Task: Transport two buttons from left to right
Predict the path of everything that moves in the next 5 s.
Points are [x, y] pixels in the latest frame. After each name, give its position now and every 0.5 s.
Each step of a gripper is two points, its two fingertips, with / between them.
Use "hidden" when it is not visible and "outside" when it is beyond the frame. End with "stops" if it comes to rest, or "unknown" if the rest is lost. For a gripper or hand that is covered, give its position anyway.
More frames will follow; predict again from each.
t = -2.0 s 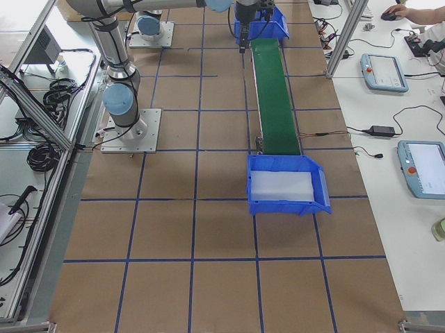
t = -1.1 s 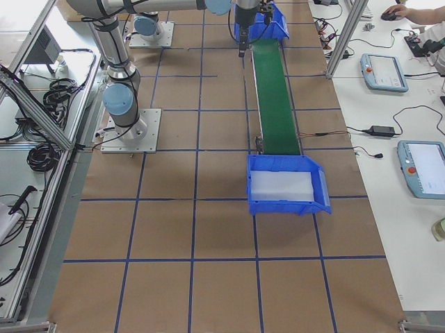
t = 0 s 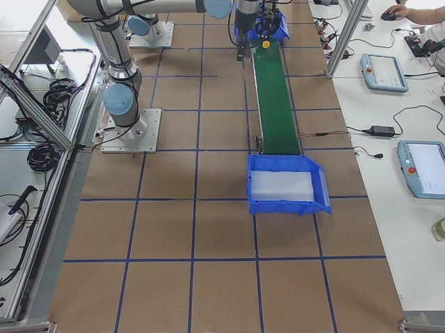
yellow push button: [266, 42] [265, 45] [265, 48] [264, 50] [265, 51] [265, 53] [266, 55] [266, 56] [266, 58] stops
right gripper: [262, 40]/[268, 40] [261, 33]/[268, 33] [261, 27]/[267, 27] [261, 23]/[268, 23] [264, 21]/[271, 21] [265, 23]/[272, 23] [265, 24]/[272, 24] [263, 24]/[269, 24] [261, 24]/[266, 24] stops

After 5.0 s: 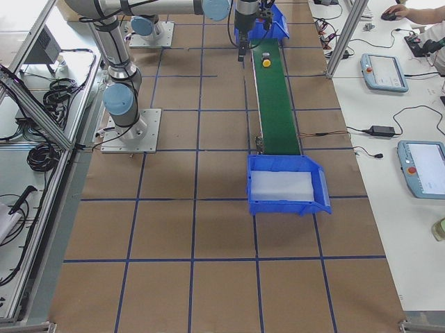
yellow push button: [266, 60] [267, 62] [267, 63] [267, 65] [267, 67] [267, 68] [268, 70] [268, 72] [268, 74] stops
red push button: hidden hidden [266, 38] [266, 40] [266, 42] [266, 45] [266, 46] [266, 48] [266, 49] stops
right gripper: [261, 20]/[267, 20] [262, 27]/[268, 27] [263, 34]/[269, 34] [263, 34]/[269, 34] [263, 32]/[270, 32] [263, 30]/[270, 30] [260, 27]/[267, 27] stops

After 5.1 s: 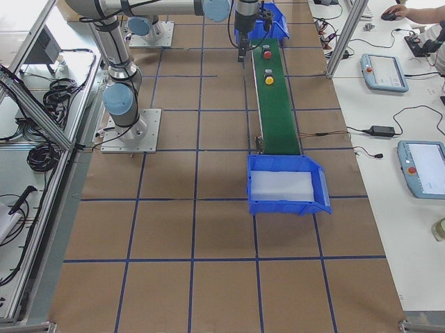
yellow push button: [269, 77] [269, 79] [269, 81] [269, 82] [270, 84] [270, 86] [270, 88] [271, 90] [271, 92] [271, 94] [272, 96]
red push button: [267, 53] [267, 54] [268, 56] [268, 57] [268, 59] [268, 60] [268, 62] [268, 63] [269, 65] [269, 66] hidden
left gripper: [241, 62]/[241, 60] [241, 62]/[241, 60] [241, 62]/[241, 60] [241, 63]/[241, 60] [241, 63]/[241, 60] [241, 63]/[242, 60] [241, 62]/[242, 59] [243, 63]/[243, 60] [249, 72]/[248, 68] [256, 80]/[253, 76] [262, 88]/[258, 84]

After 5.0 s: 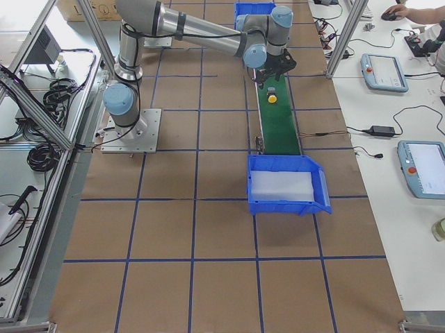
yellow push button: [272, 96] [272, 98] [272, 99] [273, 101] [273, 103] [276, 105] [279, 108] [282, 112] [285, 123] [288, 145] [290, 168]
left gripper: [261, 88]/[257, 84] [266, 93]/[261, 89] [268, 97]/[262, 94] [269, 100]/[263, 97] [271, 102]/[265, 99] [273, 105]/[269, 100] [275, 109]/[272, 104] [278, 113]/[274, 108] [280, 124]/[277, 118] [280, 147]/[279, 142] [280, 170]/[281, 165]

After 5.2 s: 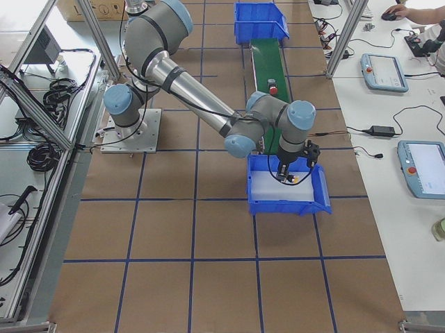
red push button: [273, 87] hidden hidden hidden [274, 95] [274, 98] [275, 100] [275, 102] [276, 104] [278, 100] [280, 97]
left gripper: [280, 181]/[282, 176] [281, 178]/[282, 172] [281, 174]/[282, 168] [280, 144]/[277, 139] [279, 106]/[272, 101] [277, 103]/[270, 99] [274, 100]/[268, 96] [274, 103]/[268, 99] [275, 107]/[269, 104] [276, 102]/[271, 99] [278, 98]/[273, 94]

